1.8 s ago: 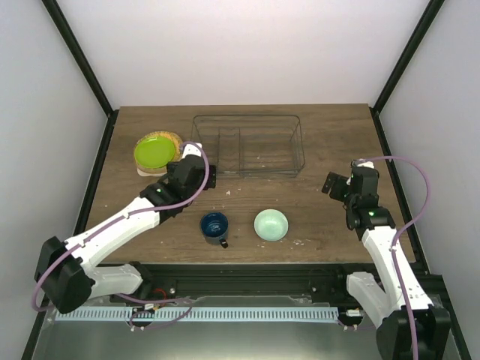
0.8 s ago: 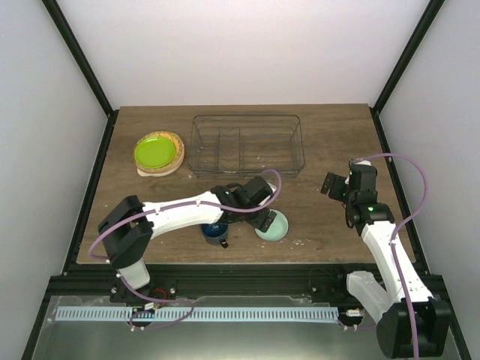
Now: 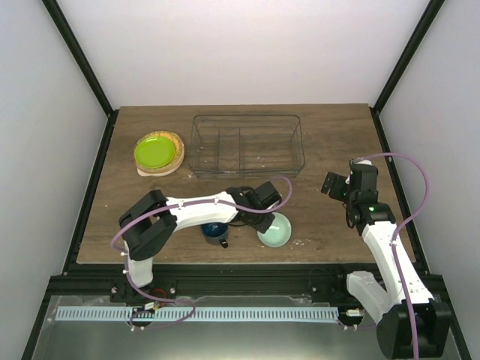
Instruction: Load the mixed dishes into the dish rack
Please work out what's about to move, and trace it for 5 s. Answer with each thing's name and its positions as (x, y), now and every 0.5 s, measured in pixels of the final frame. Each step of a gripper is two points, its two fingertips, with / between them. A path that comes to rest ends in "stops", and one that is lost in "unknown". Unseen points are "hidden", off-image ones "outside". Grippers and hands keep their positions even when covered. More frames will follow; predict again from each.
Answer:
pale green bowl: (275, 229) (256, 198) (257, 190) (260, 189) (260, 190) (261, 193) stops
robot's left gripper: (263, 221)/(264, 221) (250, 194)/(251, 194) (258, 182)/(258, 182) (261, 183)/(261, 183) (262, 185)/(262, 185) (265, 190)/(265, 190) stops
robot's right gripper: (327, 177)/(355, 186) (307, 177)/(331, 179) (289, 190)/(298, 182) (283, 202)/(285, 187) (274, 208)/(274, 190) (273, 206)/(273, 187) (273, 208)/(271, 189) stops

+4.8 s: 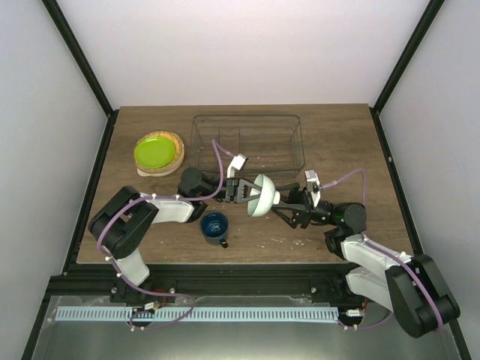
pale green bowl: (263, 195) (261, 194) (260, 194) (258, 193) (255, 192) (257, 168) (260, 128) (266, 118) (272, 131) (278, 147) (279, 147)
robot's left gripper: (267, 191)/(267, 191) (265, 190)/(265, 190) (264, 189)/(264, 190) (263, 189)/(262, 189) (259, 190)/(257, 190) (229, 174)/(227, 174) (201, 158)/(210, 159) (175, 167)/(189, 168) (176, 171)/(190, 172) stops
robot's right gripper: (272, 207)/(271, 191) (271, 205)/(270, 193) (270, 204)/(269, 192) (268, 202)/(267, 191) (264, 201)/(265, 191) (264, 178)/(270, 171) (262, 137)/(274, 135) (266, 114)/(279, 114) (274, 129)/(287, 128) (277, 143)/(289, 141) (277, 143)/(289, 141)

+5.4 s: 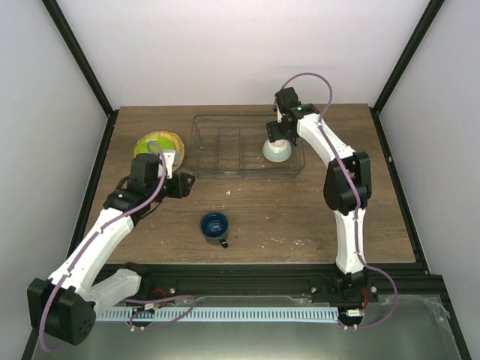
dark blue mug: (215, 228) (215, 228) (215, 227) (218, 223) (215, 213) (213, 204) (216, 201) (222, 204) (222, 202) (221, 201) (227, 189)
robot's left gripper: (180, 178)/(194, 179) (190, 201)/(204, 203) (199, 217)/(213, 220) (210, 220)/(210, 221) (209, 201)/(209, 202) (200, 196)/(201, 196) (203, 191)/(204, 192) (211, 194)/(212, 194) (212, 193)/(212, 193) (202, 190)/(212, 196) (193, 195)/(208, 201)
robot's right gripper: (273, 136)/(292, 132) (264, 154)/(286, 148) (260, 187)/(281, 182) (262, 189)/(282, 185) (249, 208)/(261, 204) (244, 216)/(245, 212) (239, 216)/(239, 214) (231, 217)/(231, 216) (231, 217)/(231, 217) (231, 216)/(231, 216) (234, 203)/(235, 203)

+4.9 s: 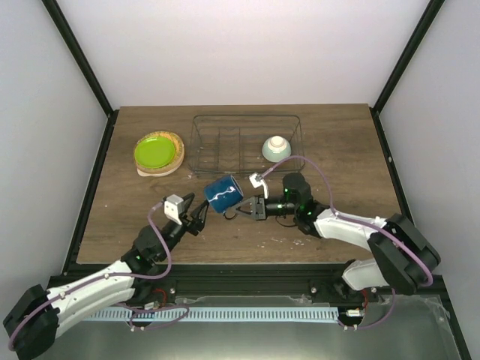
dark blue mug: (223, 195) (247, 156) (255, 138) (254, 145) (259, 151) (259, 153) (255, 154) stops
robot's left gripper: (195, 195)/(209, 201) (185, 183)/(205, 186) (182, 186)/(203, 189) (181, 189)/(202, 192) (182, 190)/(203, 193) (185, 191)/(206, 195) (185, 190)/(206, 194) (148, 157)/(173, 152) (124, 159)/(145, 151) (129, 157)/(144, 152) (132, 159)/(143, 154)
robot's right gripper: (232, 208)/(233, 208) (254, 169)/(256, 169) (258, 151)/(260, 151) (261, 156)/(264, 155) (267, 163)/(270, 162) (270, 161)/(273, 160) (264, 163)/(272, 158) (272, 154)/(284, 149) (268, 177)/(283, 171) (273, 184)/(287, 180) (274, 186)/(288, 182)

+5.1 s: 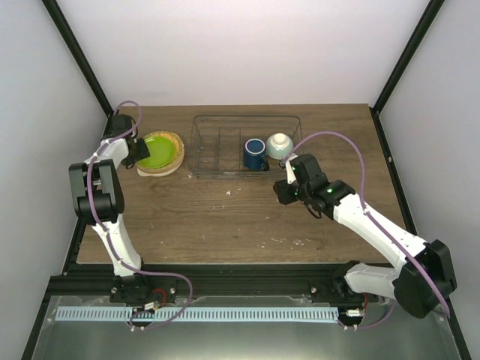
lime green plate: (155, 152) (155, 151) (155, 150) (154, 153) (153, 157) (154, 155) (178, 160) (190, 169) (202, 179) (207, 176) (212, 158)
robot's left gripper: (132, 158)/(143, 153) (133, 156)/(140, 154) (134, 155)/(136, 154) (133, 160)/(134, 159) (134, 165)/(134, 165) (134, 161)/(134, 161) (153, 161)/(153, 161) (170, 170)/(170, 170) (181, 179)/(181, 179) (183, 181)/(183, 181) (173, 181)/(190, 178)
robot's right gripper: (274, 188)/(288, 183) (274, 188)/(288, 184) (275, 192)/(289, 188) (275, 193)/(288, 188) (266, 196)/(279, 191) (243, 200)/(252, 196) (231, 194)/(240, 188) (218, 179)/(225, 174) (210, 174)/(215, 171) (213, 172)/(214, 171) (218, 153)/(219, 152)

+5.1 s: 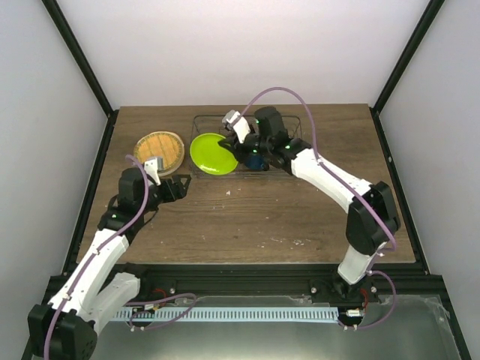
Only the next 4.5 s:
lime green plate: (214, 154) (231, 128) (229, 124) (229, 121) (229, 125) (229, 129) stops
robot's left gripper: (172, 180)/(190, 177) (172, 180)/(191, 177) (175, 181)/(194, 177) (175, 173)/(194, 170) (176, 174)/(195, 171) (175, 174)/(194, 170) (167, 168)/(186, 163) (129, 151)/(147, 138) (131, 164)/(149, 153) (129, 165)/(146, 155)
robot's right gripper: (220, 143)/(222, 141) (238, 119)/(240, 117) (233, 114)/(233, 112) (235, 116)/(235, 114) (233, 115)/(233, 113) (233, 125)/(234, 119) (232, 123)/(234, 112) (222, 111)/(230, 97) (235, 188)/(244, 179) (245, 183)/(255, 174)

